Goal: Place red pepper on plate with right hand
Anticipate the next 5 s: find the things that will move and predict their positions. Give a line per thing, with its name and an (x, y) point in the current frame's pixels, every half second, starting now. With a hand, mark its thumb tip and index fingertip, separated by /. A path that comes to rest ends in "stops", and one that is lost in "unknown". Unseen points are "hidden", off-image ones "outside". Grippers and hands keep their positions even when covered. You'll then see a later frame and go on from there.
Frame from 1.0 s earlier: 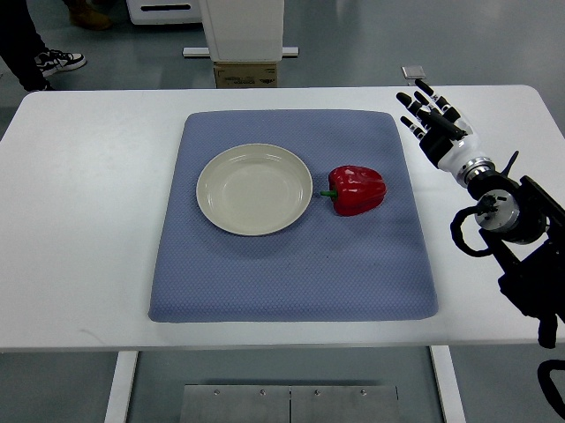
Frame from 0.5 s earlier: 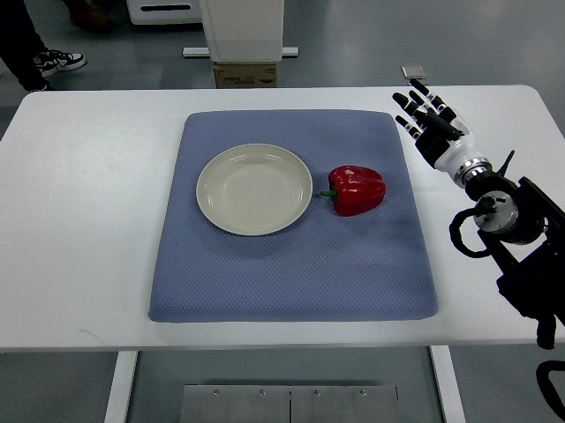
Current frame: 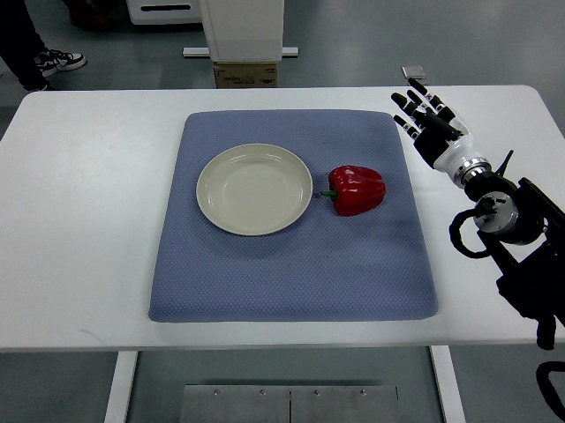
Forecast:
red bell pepper: (356, 190) (356, 190) (356, 190) (356, 190) (356, 190) (356, 190) (356, 190) (356, 190) (356, 190) (355, 190) (356, 177)
five-fingered robot hand: (413, 112)/(410, 79) (409, 112)/(404, 78) (396, 102)/(397, 64) (383, 92)/(390, 50) (369, 96)/(376, 50) (351, 146)/(341, 92) (346, 185)/(325, 131) (350, 208)/(324, 155) (350, 217)/(325, 166) (349, 215)/(328, 170) (348, 199)/(331, 157)

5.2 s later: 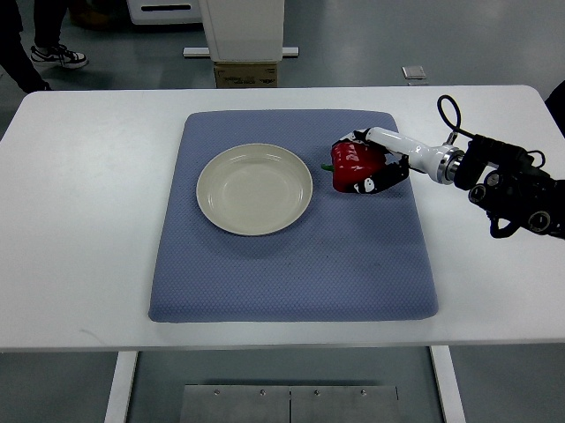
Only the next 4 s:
red bell pepper: (358, 167) (306, 146) (273, 150) (265, 168) (268, 179) (275, 184) stops
five-fingered robot hand: (349, 189)/(333, 147) (296, 169)/(283, 125) (262, 172)/(251, 128) (255, 190)/(244, 146) (256, 203)/(243, 155) (260, 210)/(243, 158) (252, 182)/(241, 128) (307, 130)/(314, 85) (360, 101)/(379, 69)

